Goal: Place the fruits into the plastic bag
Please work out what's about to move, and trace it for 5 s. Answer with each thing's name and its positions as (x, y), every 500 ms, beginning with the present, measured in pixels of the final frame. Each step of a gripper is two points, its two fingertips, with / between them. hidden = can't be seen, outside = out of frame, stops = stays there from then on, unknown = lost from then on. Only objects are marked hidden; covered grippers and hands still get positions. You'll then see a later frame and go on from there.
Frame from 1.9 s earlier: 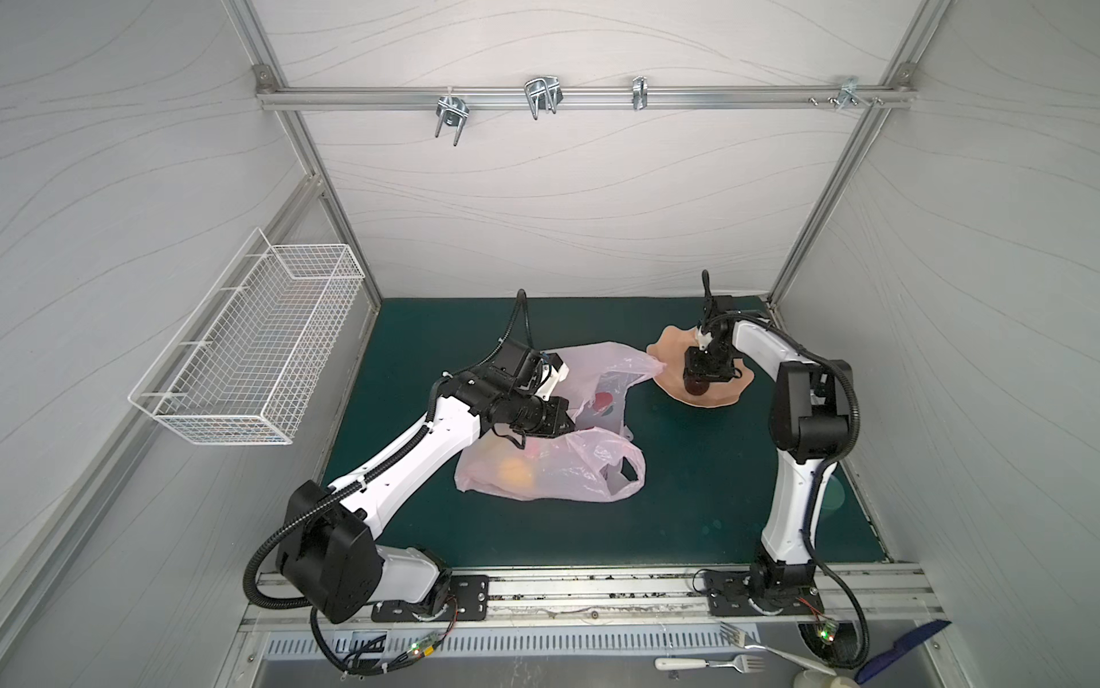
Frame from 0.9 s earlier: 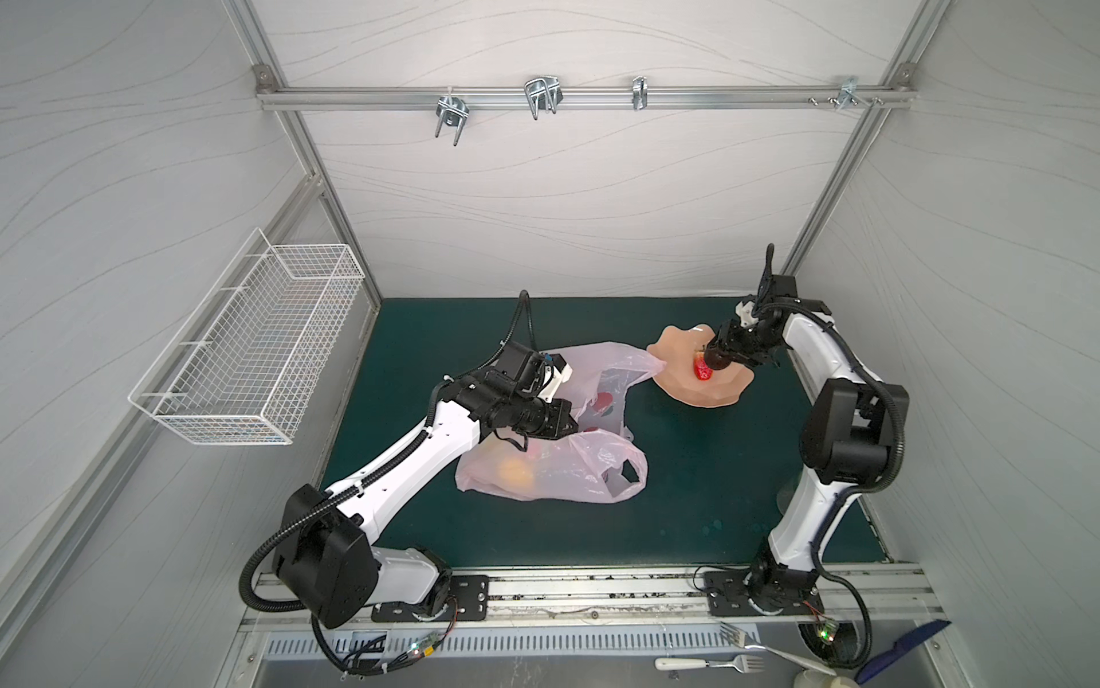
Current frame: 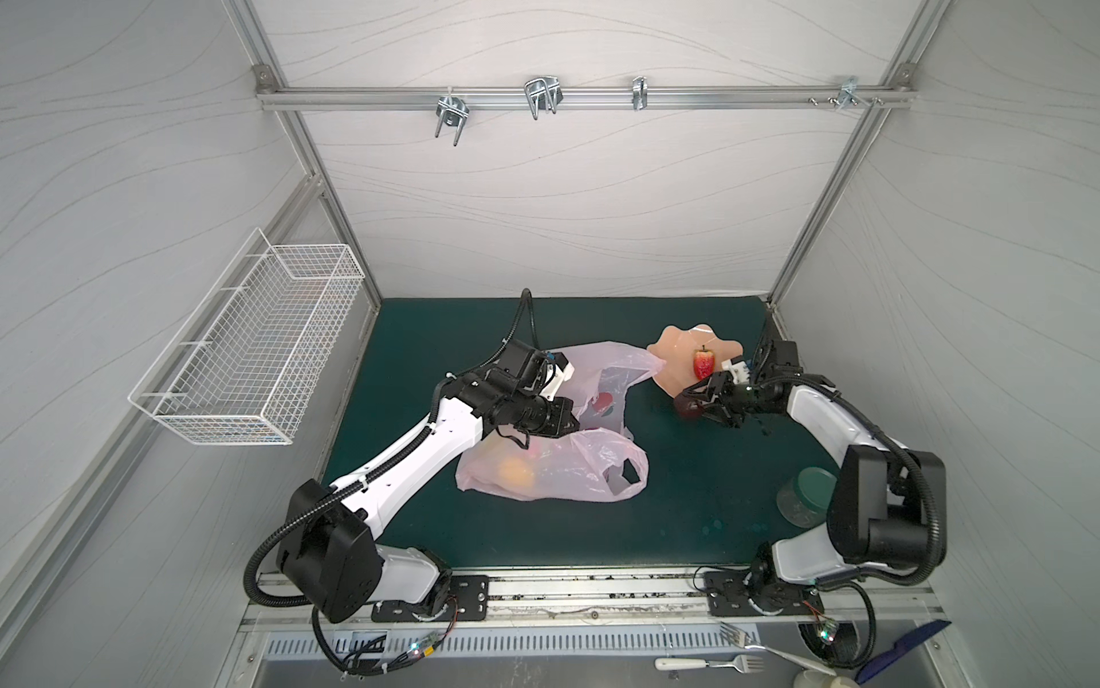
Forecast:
dark purple fruit: (687, 406) (641, 412) (600, 409) (594, 410) (593, 413) hidden hidden hidden hidden hidden hidden
robot's right gripper: (683, 393)/(693, 409) (636, 403)/(646, 419) (589, 398)/(598, 414) (561, 387)/(572, 407) (565, 381)/(579, 411) (591, 388)/(607, 418) (622, 395)/(643, 421) (650, 398)/(679, 420) (680, 377)/(715, 385) (697, 371)/(728, 376) (695, 362)/(721, 366)

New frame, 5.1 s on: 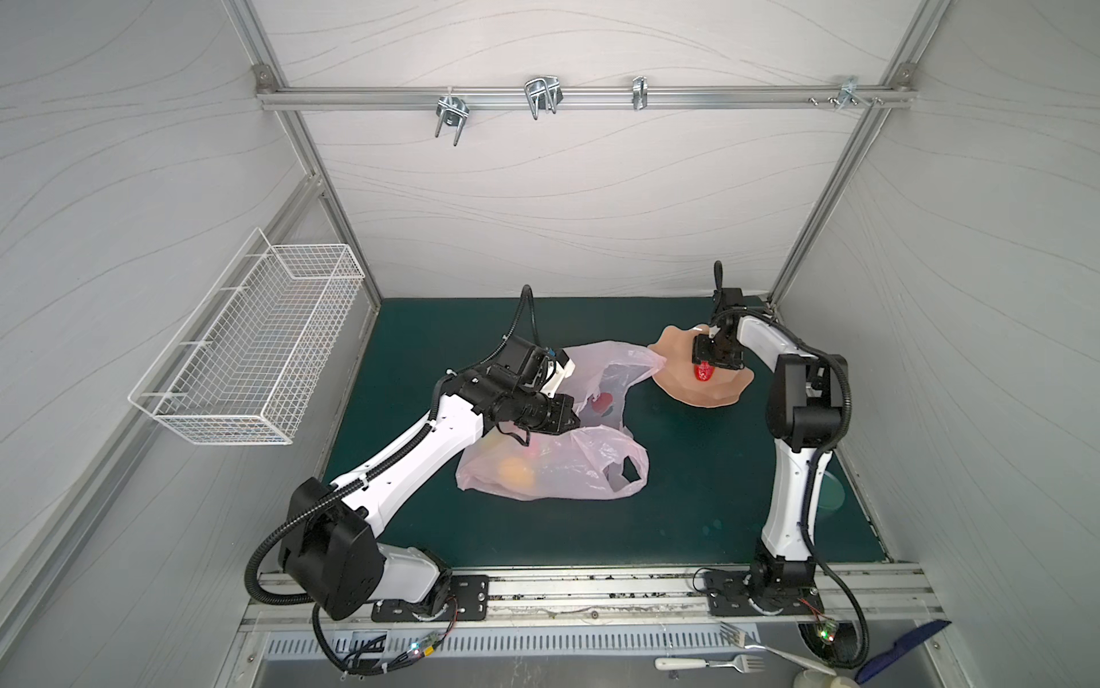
red apple: (703, 366) (705, 368) (706, 354) (698, 361) (665, 380) (632, 398) (593, 416) hidden hidden hidden hidden
robot's right gripper: (695, 361)/(720, 365) (698, 361)/(716, 364) (699, 346)/(716, 349) (692, 350)/(707, 357) (681, 390)/(693, 402) (652, 393)/(662, 406) (587, 404)/(597, 416) (548, 412)/(567, 436) (547, 414)/(567, 439) (561, 411)/(582, 434) (608, 400)/(636, 414)

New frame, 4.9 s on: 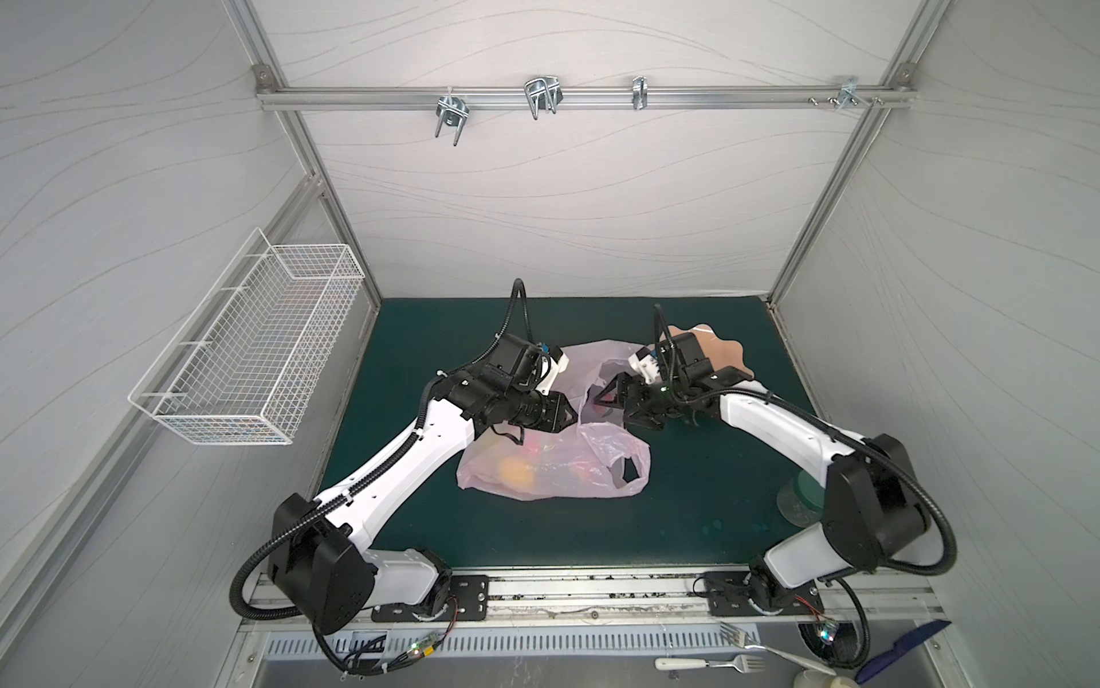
pink plastic bag: (559, 423) (559, 423) (559, 423) (559, 423) (558, 423) (557, 423) (557, 423) (557, 423) (554, 417) (584, 377) (590, 359)
orange-yellow fruit: (516, 471) (516, 471) (516, 471) (516, 471) (516, 471) (516, 471) (516, 471) (516, 471) (516, 471) (539, 428) (543, 403)
robot's left gripper: (567, 417)/(576, 418) (562, 377)/(589, 384) (637, 413)/(652, 444) (636, 435)/(642, 468) (625, 458)/(625, 462) (617, 454)/(617, 455) (613, 453)/(613, 454) (611, 455)/(611, 456) (605, 439)/(605, 440) (550, 365)/(551, 366) (511, 315)/(512, 316)
robot's right gripper: (596, 401)/(622, 419) (649, 393)/(681, 403) (674, 383)/(706, 396) (676, 380)/(708, 394) (669, 373)/(699, 382) (636, 362)/(663, 351) (632, 370)/(658, 353) (633, 374)/(658, 356) (646, 360)/(647, 359) (668, 305)/(669, 305) (671, 299)/(671, 300)

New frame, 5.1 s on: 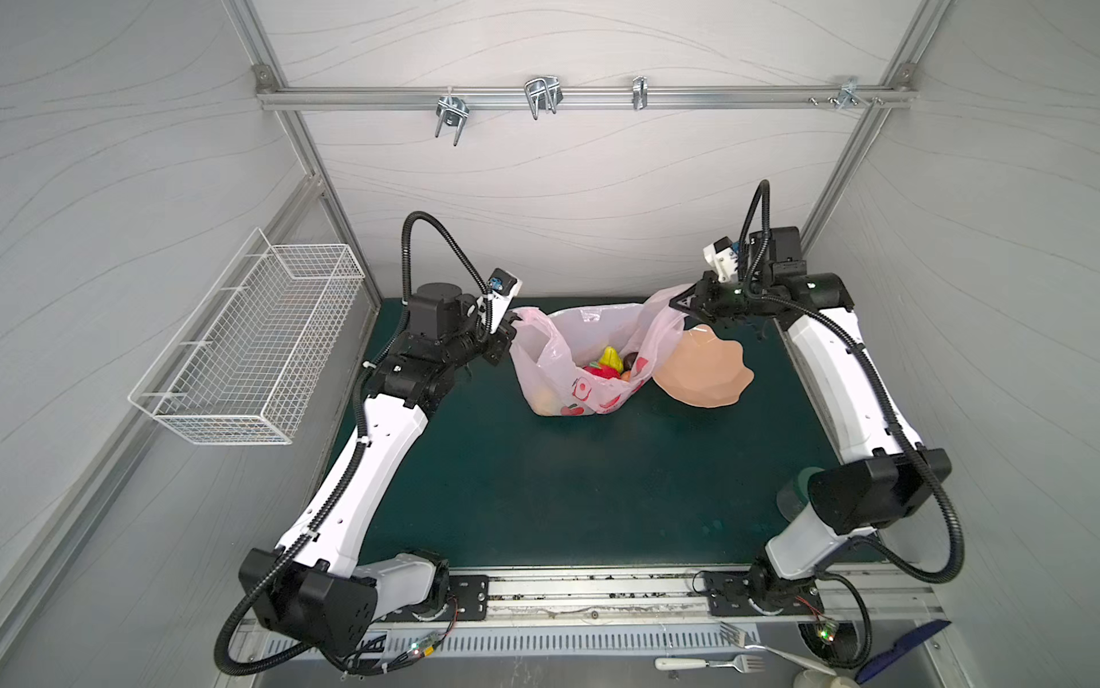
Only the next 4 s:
robot's left gripper: (513, 314)/(514, 315) (520, 327)/(522, 328) (489, 324)/(522, 343) (472, 336)/(511, 350) (438, 385)/(487, 387) (415, 417)/(459, 407) (424, 406)/(466, 400) (436, 394)/(477, 391) (435, 392)/(475, 389)
robot's right gripper: (669, 303)/(670, 304) (657, 319)/(664, 325) (673, 305)/(701, 322) (710, 300)/(742, 317) (721, 389)/(759, 406) (722, 409)/(760, 422) (713, 405)/(751, 412) (704, 397)/(742, 401) (701, 384)/(740, 388)

